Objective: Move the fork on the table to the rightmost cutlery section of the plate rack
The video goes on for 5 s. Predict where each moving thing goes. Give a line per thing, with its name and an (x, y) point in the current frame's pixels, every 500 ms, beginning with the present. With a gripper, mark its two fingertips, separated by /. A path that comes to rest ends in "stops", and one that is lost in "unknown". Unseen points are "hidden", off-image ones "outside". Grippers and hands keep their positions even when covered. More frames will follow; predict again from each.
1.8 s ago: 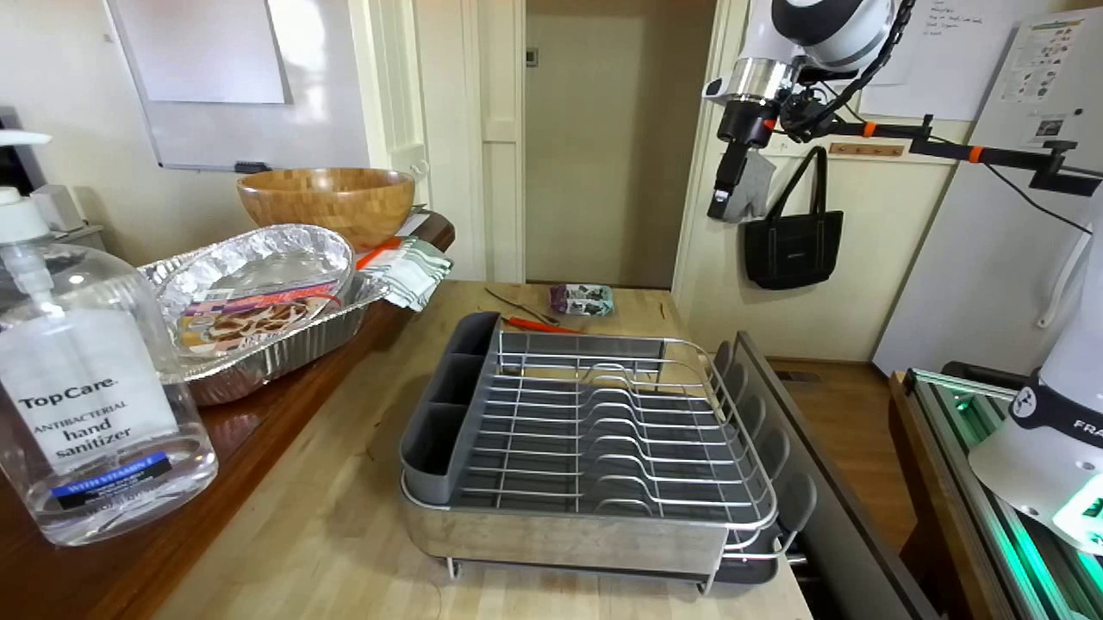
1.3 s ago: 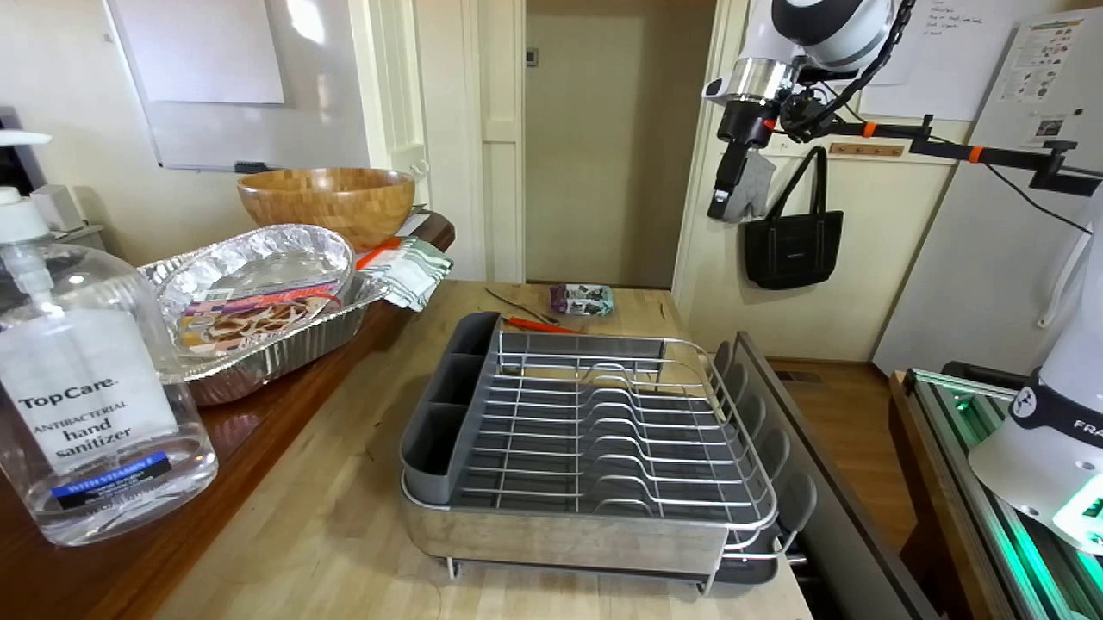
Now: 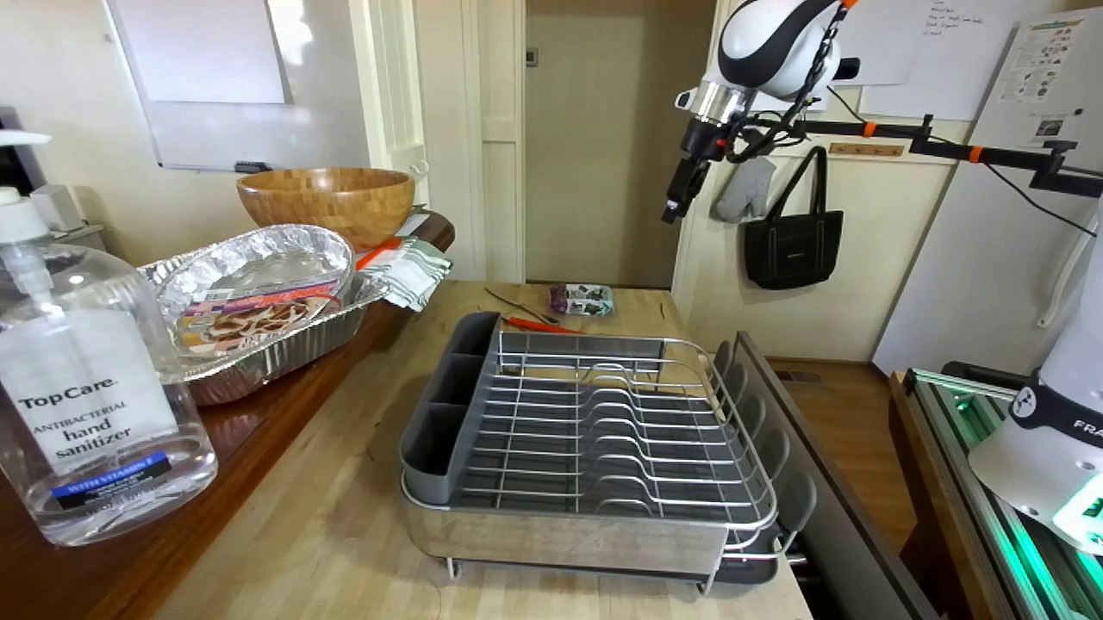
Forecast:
gripper: (679, 217)/(669, 223) (641, 228)/(627, 233) (630, 234)/(615, 240) (629, 234)/(614, 240) (610, 242)/(591, 248) (574, 260)/(554, 266) (549, 285)/(529, 292) (540, 303)/(520, 311) (533, 319)/(517, 327) (527, 326)/(509, 334) (520, 335)/(507, 341)

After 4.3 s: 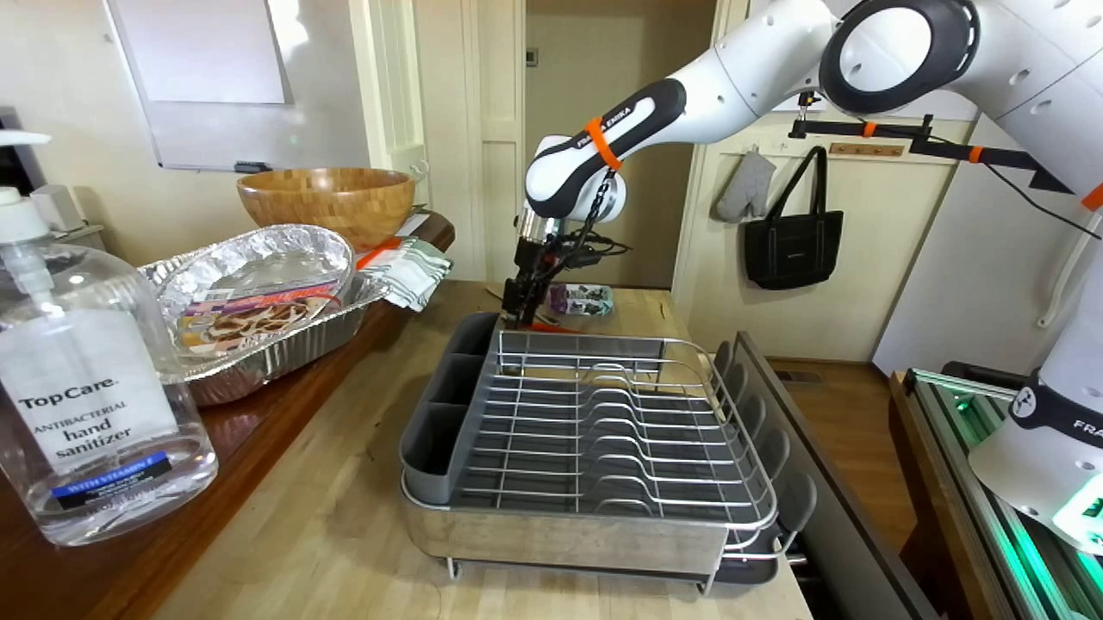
gripper: (527, 326)/(513, 332) (523, 331)/(506, 339) (516, 341)/(511, 343) (515, 341)/(514, 341) (514, 334)/(506, 338) (518, 340)/(503, 349) (511, 344)/(506, 347) (507, 342)/(505, 344) (508, 343)/(507, 344) (504, 336)/(503, 337) (499, 326)/(497, 327)

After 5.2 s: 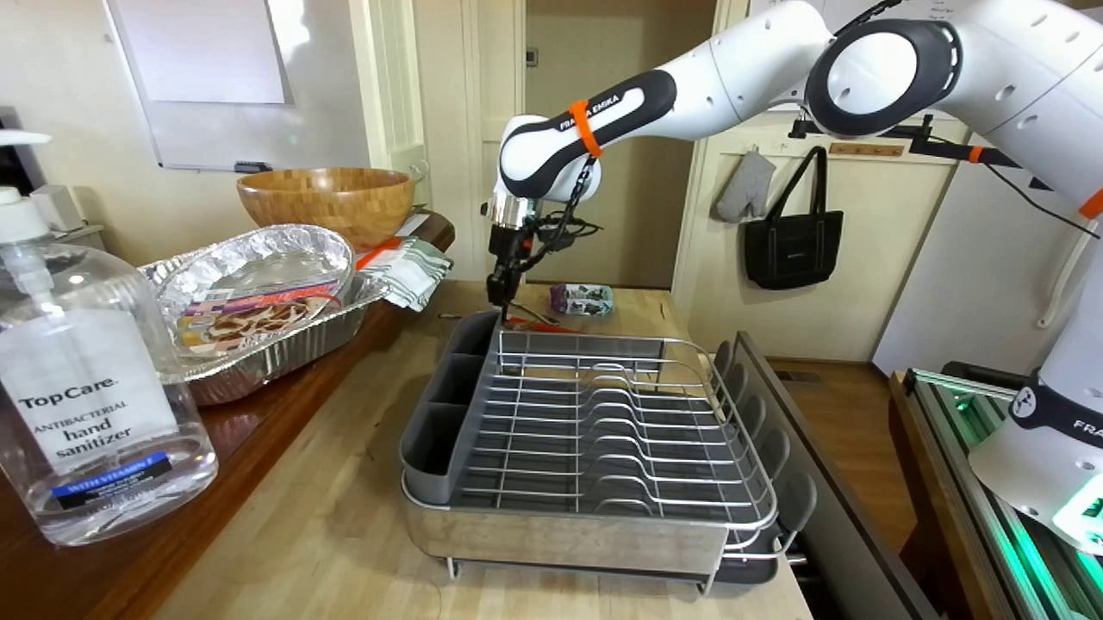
silver fork: (493, 315) (517, 299) (541, 283) (573, 265) (575, 258) (562, 257) (546, 260) (536, 269) (535, 282) (538, 292) (540, 291)
gripper: (501, 324)/(499, 325) (523, 305)/(522, 306) (553, 282)/(554, 282) (586, 264)/(587, 264) (588, 251)/(589, 251) (572, 253)/(574, 253) (557, 253)/(559, 253) (548, 263)/(551, 263) (548, 274)/(551, 274) (557, 288)/(560, 288) (558, 283)/(562, 283)

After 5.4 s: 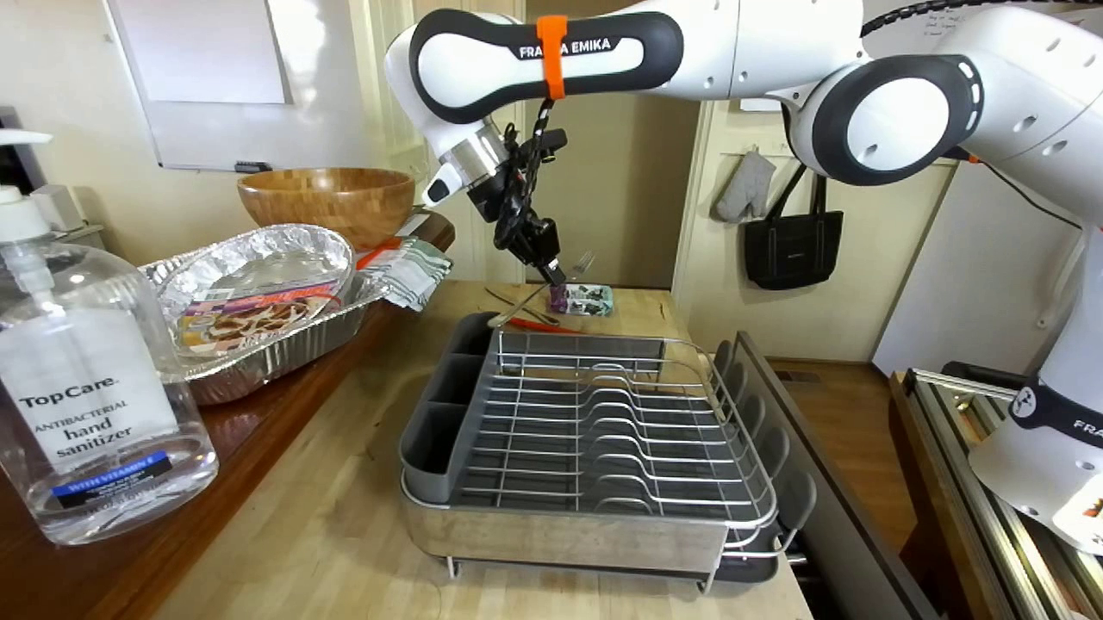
silver fork: (541, 289) (540, 294) (531, 290) (527, 287) (519, 289) (508, 294) (498, 302) (489, 312) (487, 323) stops
gripper: (558, 282)/(561, 282) (557, 291)/(561, 291) (546, 284)/(550, 285) (544, 281)/(548, 282) (536, 279)/(540, 279) (516, 280)/(520, 281) (505, 288)/(509, 289) (491, 300)/(496, 300) (474, 304)/(485, 306) (436, 292)/(477, 302) (408, 257)/(452, 284)

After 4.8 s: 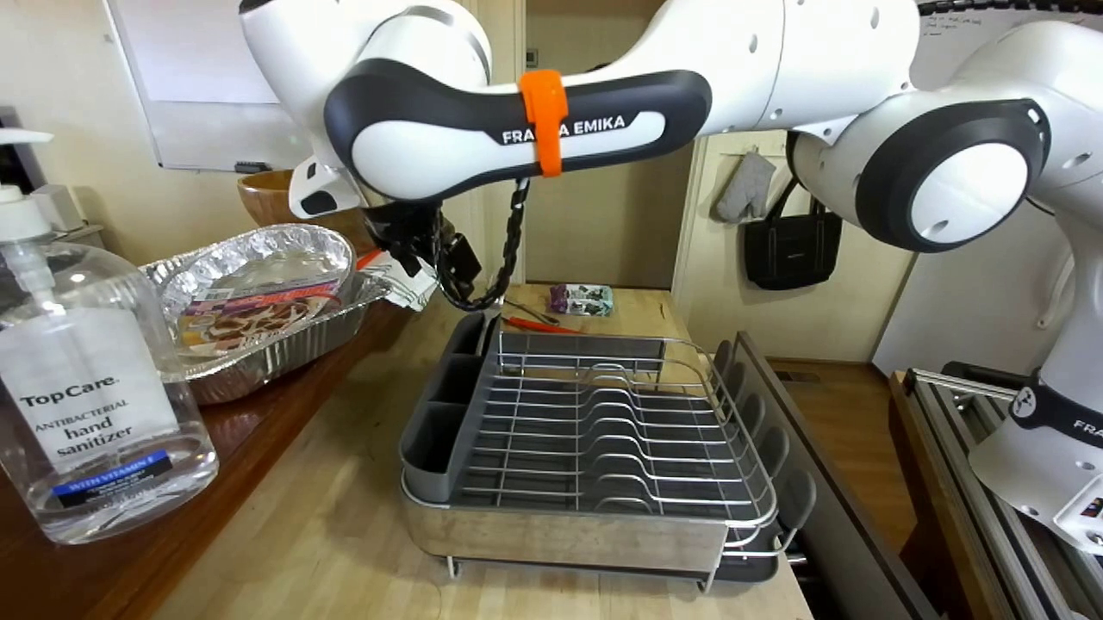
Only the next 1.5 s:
gripper: (419, 270)/(467, 290) (394, 234)/(428, 268) (395, 199)/(410, 234) (395, 199)/(408, 235)

